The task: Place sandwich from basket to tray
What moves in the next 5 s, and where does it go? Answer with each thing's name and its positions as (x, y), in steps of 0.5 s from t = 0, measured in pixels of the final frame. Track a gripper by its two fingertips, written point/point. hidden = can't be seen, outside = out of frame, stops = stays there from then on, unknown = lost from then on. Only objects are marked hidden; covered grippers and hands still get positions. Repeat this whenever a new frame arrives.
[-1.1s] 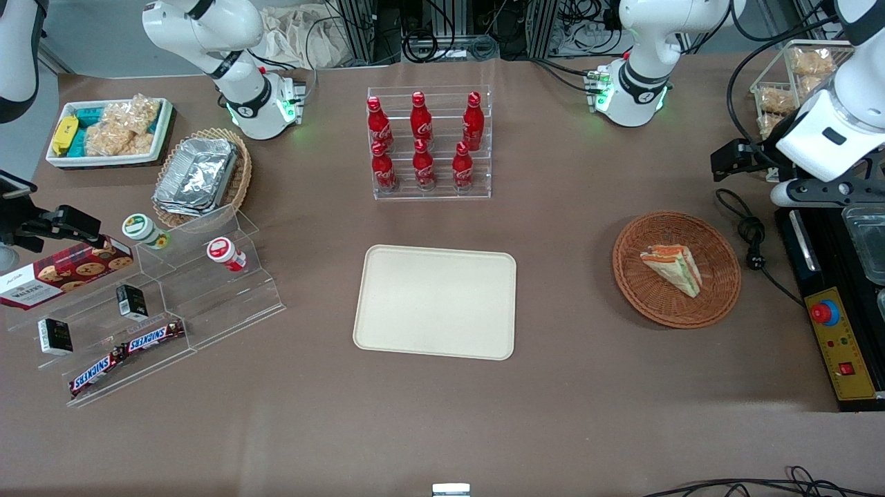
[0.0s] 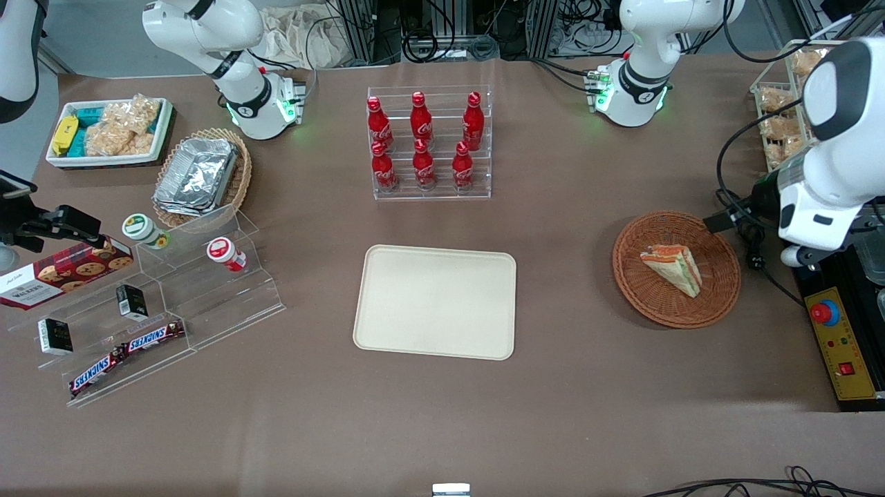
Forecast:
triangular sandwich: (675, 268) (675, 268) (675, 268) (676, 267) (683, 261) (640, 256) (562, 259) (518, 275) (505, 291) (500, 295) (499, 295)
gripper: (710, 230)/(752, 208) (675, 268)/(701, 242) (674, 275)/(697, 249) (671, 277)/(687, 257) (688, 266)/(696, 258) (639, 256)/(647, 252) (552, 255)/(560, 254) (510, 264)/(518, 265) (503, 286)/(509, 287) (491, 289)/(510, 292) (492, 301)/(531, 301)

